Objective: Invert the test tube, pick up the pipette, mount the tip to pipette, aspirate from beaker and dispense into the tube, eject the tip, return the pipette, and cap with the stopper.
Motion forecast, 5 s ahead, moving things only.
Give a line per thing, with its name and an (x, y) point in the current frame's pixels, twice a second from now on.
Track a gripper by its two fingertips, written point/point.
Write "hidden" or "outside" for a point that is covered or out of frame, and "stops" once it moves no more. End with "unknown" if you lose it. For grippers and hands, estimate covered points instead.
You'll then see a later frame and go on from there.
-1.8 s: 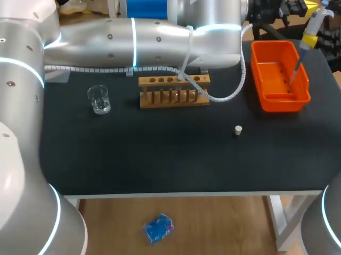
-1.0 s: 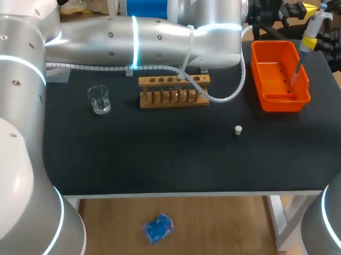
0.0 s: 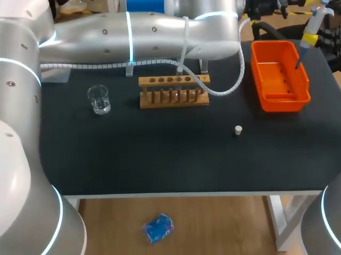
grey and blue pipette: (312, 30) (312, 30) (312, 30) (305, 34) (295, 40) (285, 46) (255, 63) (226, 81) (217, 82) (209, 83) (201, 81)
robot's left gripper: outside outside outside/(295, 15) (254, 17)/(267, 37) (239, 33)/(252, 54) (239, 35)/(253, 55) (216, 48)/(229, 69) (190, 51)/(200, 73) (181, 53)/(189, 75) (181, 55)/(189, 77) (184, 58)/(192, 79)
robot's right gripper: (303, 34)/(303, 30) (303, 34)/(303, 30) (303, 34)/(303, 30) (295, 37)/(295, 32) (276, 53)/(275, 47) (276, 53)/(274, 48) (251, 69)/(248, 64) (220, 89)/(217, 84) (217, 90)/(213, 84) (201, 93)/(198, 87) (191, 89)/(188, 83)

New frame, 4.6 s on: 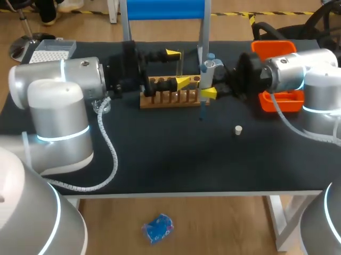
grey and blue pipette: (207, 83) (199, 81) (192, 79) (190, 78) (190, 78) (183, 72) (175, 64) (167, 57) (160, 48) (152, 39) (146, 31)
robot's left gripper: (181, 56)/(189, 78) (185, 59)/(194, 80) (189, 60)/(197, 81) (191, 65)/(195, 77) (193, 68)/(196, 76) (194, 69)/(196, 74) (184, 58)/(187, 64) (165, 41)/(170, 45) (165, 36)/(170, 39) (150, 29)/(156, 31) (143, 21)/(150, 22)
robot's right gripper: (199, 92)/(196, 87) (189, 88)/(186, 82) (184, 88)/(180, 82) (183, 87)/(179, 81) (182, 88)/(179, 82) (183, 89)/(179, 83) (199, 92)/(189, 73) (221, 68)/(218, 48) (219, 65)/(220, 45) (217, 56)/(223, 37) (203, 47)/(213, 30)

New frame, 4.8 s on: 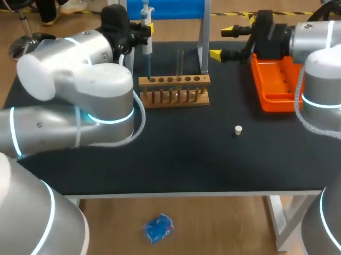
grey and blue pipette: (147, 34) (143, 27) (140, 17) hidden hidden hidden hidden hidden hidden hidden hidden
robot's left gripper: (145, 24)/(151, 25) (141, 17)/(147, 17) (138, 12)/(144, 13) (134, 7)/(141, 8) (133, 5)/(139, 6) (133, 4)/(140, 5) (134, 7)/(140, 8) (134, 9)/(140, 10) (135, 12)/(141, 13) (129, 14)/(149, 16) (134, 18)/(158, 21)
robot's right gripper: (209, 52)/(218, 34) (195, 39)/(205, 24) (183, 32)/(194, 20) (175, 29)/(186, 18) stops

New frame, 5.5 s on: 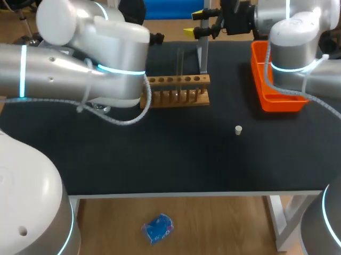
robot's left gripper: (141, 27)/(162, 37) (153, 35)/(168, 51) (161, 39)/(170, 56) (165, 38)/(172, 53) (167, 39)/(173, 54) (168, 43)/(175, 58) stops
robot's right gripper: (183, 32)/(190, 18) (203, 48)/(207, 29) (209, 47)/(212, 28) (227, 70)/(229, 51) (240, 88)/(242, 68) (240, 88)/(242, 68) (250, 117)/(251, 98) (254, 129)/(256, 109) (246, 134)/(252, 115) (239, 138)/(245, 121) (235, 136)/(240, 121)

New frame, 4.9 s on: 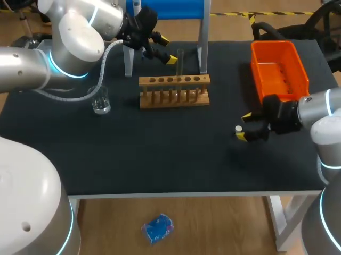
small white stopper: (238, 130) (238, 130) (238, 130) (238, 130) (239, 124) (240, 102) (228, 67) (220, 58) (210, 56) (191, 49) (181, 47)
robot's right gripper: (236, 136)/(241, 122) (234, 133)/(238, 122) (233, 132)/(235, 124) (233, 130)/(235, 127) (234, 125)/(235, 121) (235, 106)/(235, 102) (228, 67)/(228, 63) (217, 57)/(217, 53) (207, 56)/(206, 52) (187, 49)/(186, 45) (177, 46)/(176, 43)

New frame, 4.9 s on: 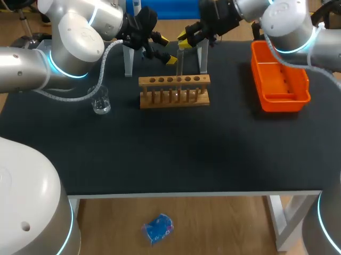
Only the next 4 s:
robot's left gripper: (169, 44)/(176, 59) (169, 44)/(176, 59) (169, 44)/(176, 59) (169, 44)/(176, 59) (169, 44)/(176, 59) (169, 44)/(176, 59) (169, 44)/(176, 59) (169, 44)/(176, 59) (154, 37)/(166, 52)
robot's right gripper: (178, 46)/(177, 42) (176, 48)/(175, 45) (176, 51)/(175, 47) (176, 53)/(175, 50) (177, 55)/(176, 52) (179, 60)/(177, 51) (190, 61)/(187, 42) (209, 68)/(208, 49) (213, 73)/(216, 53)

